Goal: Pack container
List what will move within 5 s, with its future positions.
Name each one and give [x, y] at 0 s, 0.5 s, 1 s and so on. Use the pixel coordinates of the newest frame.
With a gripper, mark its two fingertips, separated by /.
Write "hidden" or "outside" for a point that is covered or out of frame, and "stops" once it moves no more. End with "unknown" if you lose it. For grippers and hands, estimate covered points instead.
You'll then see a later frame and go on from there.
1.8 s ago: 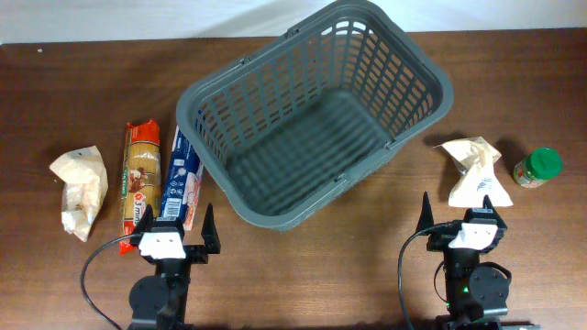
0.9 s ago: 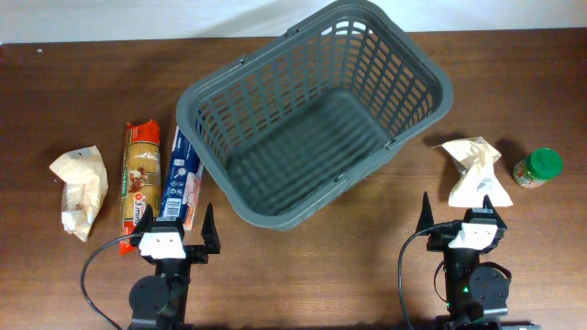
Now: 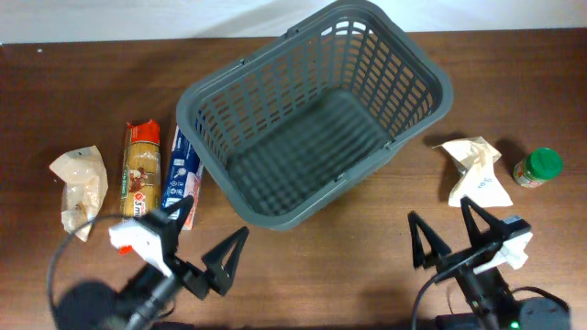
grey plastic basket: [315, 115] [315, 115] [315, 115] [315, 115] [307, 104] [301, 91] [322, 85] stops
blue tissue multipack: [184, 171] [184, 171] [184, 171] [184, 171] [184, 171] [184, 171] [184, 171] [184, 171] [184, 171] [185, 170] [160, 104]
robot's left gripper: [195, 200]/[241, 225] [162, 142]/[222, 168] [279, 211]/[279, 211] [329, 251]/[329, 251] [303, 191]/[303, 191] [301, 188]/[301, 188] [281, 162]/[281, 162] [193, 148]/[236, 166] [143, 154]/[188, 156] [168, 170]/[207, 174] [178, 136]/[182, 136]
robot's right gripper: [416, 215]/[460, 201] [447, 192]/[505, 180] [436, 114]/[436, 114] [419, 98]/[419, 98] [418, 98]/[418, 98] [408, 106]/[408, 106] [412, 111]/[413, 111] [508, 71]/[509, 71] outside outside outside

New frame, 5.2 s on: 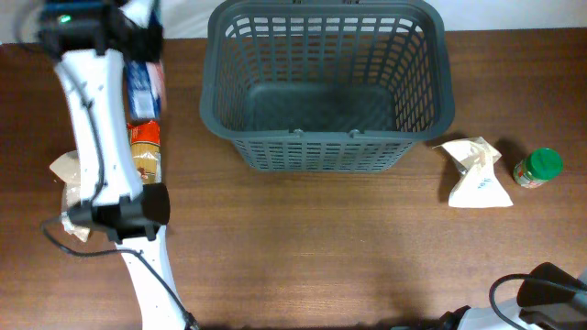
blue tissue multipack: [144, 60] [251, 81] [316, 94] stops
orange spaghetti packet: [141, 186] [141, 186] [142, 185] [143, 184] [144, 182] [143, 143] [139, 48] [260, 60] [313, 133] stops
robot's left gripper: [142, 35]/[147, 36] [329, 41]/[329, 46] [307, 54]/[313, 98] [68, 81]/[128, 79] [121, 162]/[163, 159] [147, 165]/[148, 165] [124, 20]/[126, 21] [341, 58]/[341, 60] [325, 75]/[332, 118] [36, 83]/[102, 84] [70, 196]/[111, 183]

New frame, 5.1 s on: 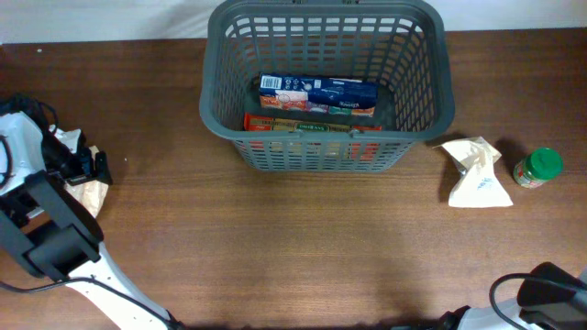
cream food pouch: [81, 191] [81, 191] [110, 123] [293, 88] [360, 105] [356, 104] stops
robot's left gripper: [72, 196]/[113, 184] [94, 205]/[101, 203] [88, 64]/[88, 64] [314, 31]/[314, 31] [352, 114]/[352, 130] outside/[322, 31] [42, 63]/[105, 55] [55, 103]/[109, 91] stops
robot's right gripper: outside outside outside outside outside outside outside [541, 146]/[573, 182] [530, 154]/[558, 188] [526, 156]/[551, 194] [528, 149]/[553, 185]

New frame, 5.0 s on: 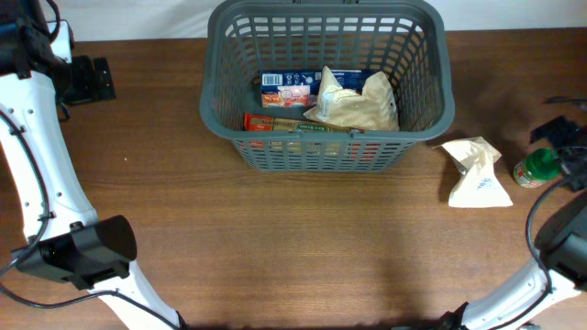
green-lidded jar: [537, 168] [536, 171] [534, 175] [524, 165] [454, 71] [402, 55] [364, 108] [354, 122] stops
cream pouch with blue logo: [477, 173] [477, 173] [477, 173] [477, 173] [477, 173] [477, 173] [477, 173] [477, 173] [472, 176] [438, 140] [376, 57]
robot's right gripper: [531, 146]/[556, 183] [520, 157]/[545, 191] [522, 158]/[545, 190] [518, 171]/[532, 191] [521, 21]/[548, 37] [328, 96]/[354, 94] [342, 94]/[392, 86] [572, 78]/outside [453, 158]/[489, 175] [474, 168]/[474, 168] [435, 16]/[435, 16]

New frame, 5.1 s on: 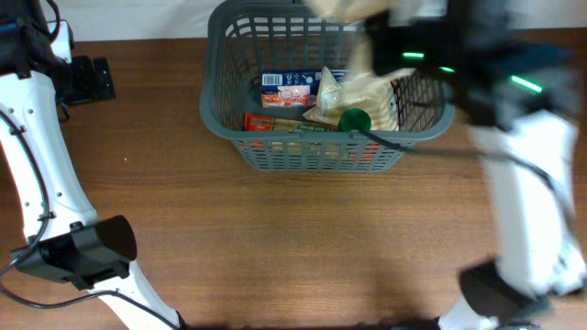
cream pouch with blue logo: [360, 35] [308, 82] [277, 111] stops
robot's left gripper: [55, 104]/[109, 92] [55, 104]/[109, 92] [55, 104]/[109, 92] [55, 104]/[109, 92] [55, 104]/[109, 92] [55, 104]/[109, 92] [55, 104]/[109, 92] [55, 104]/[109, 92] [55, 104]/[109, 92] [56, 104]/[109, 92] [148, 98]/[207, 107]
robot's right gripper: [346, 32]/[347, 32] [259, 112]/[297, 95] [423, 83]/[504, 60] [547, 244]/outside [541, 183]/outside [479, 169]/[514, 190] [437, 192]/[476, 207] [414, 203]/[464, 193] [416, 209]/[465, 200] stops

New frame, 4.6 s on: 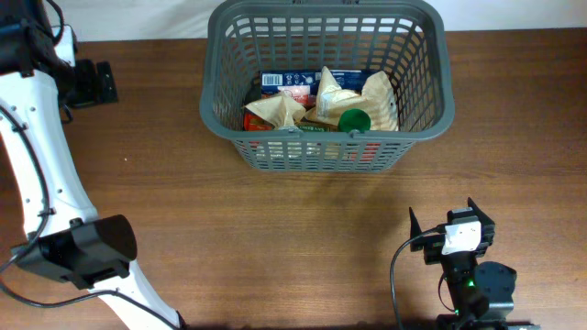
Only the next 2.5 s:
robot's left gripper: [60, 108]/[113, 96] [149, 103]/[210, 117] [105, 94]/[175, 92] [144, 200]/[197, 196] [157, 204]/[208, 205] [157, 204]/[208, 205]

